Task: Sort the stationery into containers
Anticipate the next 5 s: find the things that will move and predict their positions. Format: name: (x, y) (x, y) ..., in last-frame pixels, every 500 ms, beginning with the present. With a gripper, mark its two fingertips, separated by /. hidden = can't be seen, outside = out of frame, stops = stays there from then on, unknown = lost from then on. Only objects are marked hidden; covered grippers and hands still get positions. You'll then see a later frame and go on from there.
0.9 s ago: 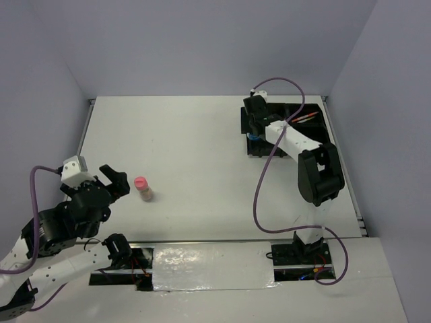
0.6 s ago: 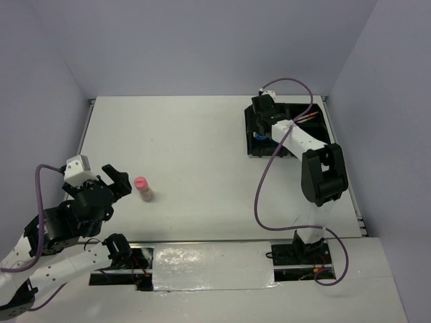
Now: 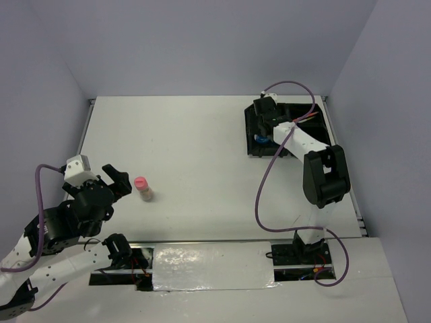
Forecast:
robot's right gripper: (256, 131)/(272, 131) (253, 130)/(274, 131) (202, 137)/(222, 130) (144, 190)/(154, 172) (131, 191)/(140, 172) (135, 187)/(140, 177) (157, 169)/(164, 160) (282, 106)/(294, 109) (313, 119)/(323, 125) (317, 124)/(326, 130) (311, 123)/(323, 132)

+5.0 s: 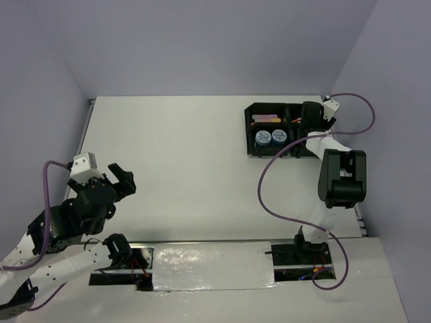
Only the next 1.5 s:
robot's left gripper: (106, 181)/(131, 172) (106, 181)/(131, 172) (102, 182)/(129, 172) (84, 180)/(110, 167)
robot's right gripper: (311, 124)/(323, 131) (307, 116)/(325, 127) (272, 114)/(297, 120) (298, 159)/(325, 160)

